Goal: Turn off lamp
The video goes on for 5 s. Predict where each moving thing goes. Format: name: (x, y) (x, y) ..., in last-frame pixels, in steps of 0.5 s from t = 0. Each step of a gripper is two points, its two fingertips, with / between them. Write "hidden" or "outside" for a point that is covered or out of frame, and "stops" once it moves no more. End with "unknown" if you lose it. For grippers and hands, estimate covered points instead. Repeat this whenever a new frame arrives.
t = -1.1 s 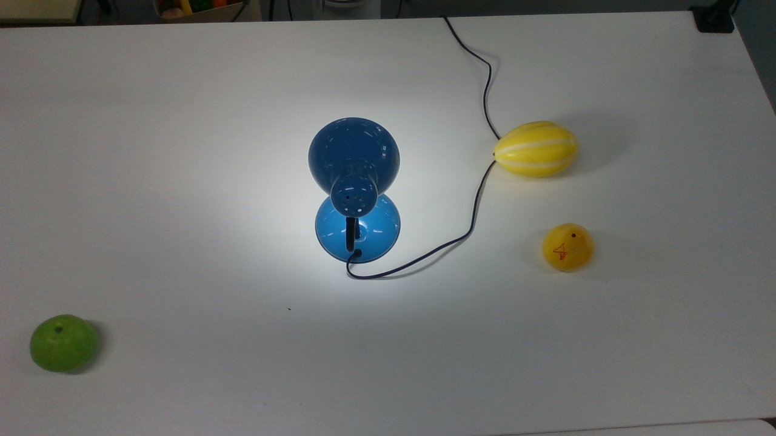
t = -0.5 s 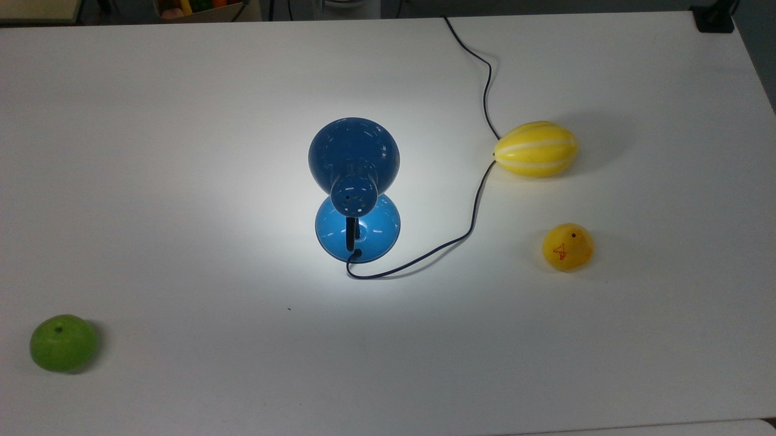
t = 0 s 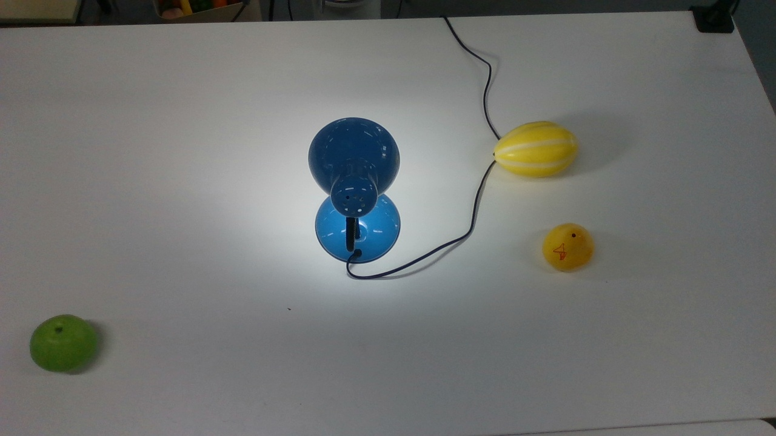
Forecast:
black two-finger robot gripper: (256, 11)/(327, 19) (260, 13)/(321, 19) (280, 18)/(298, 19) (295, 32)/(301, 33) (324, 96)/(331, 96) (342, 157)/(349, 157) (351, 185)/(358, 185) (355, 194)/(361, 194) stops

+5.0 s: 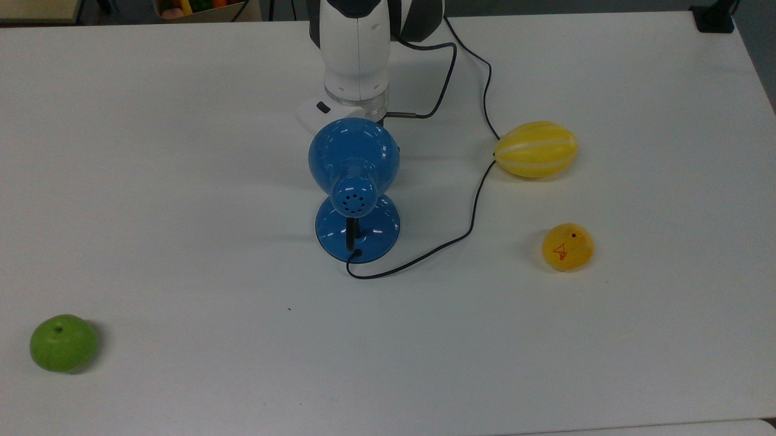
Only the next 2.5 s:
black two-finger robot gripper: (359, 199)/(365, 199) (349, 152)/(355, 152) (323, 71)/(329, 72) (289, 30)/(312, 34) (263, 17)/(324, 27) (256, 11)/(329, 22)

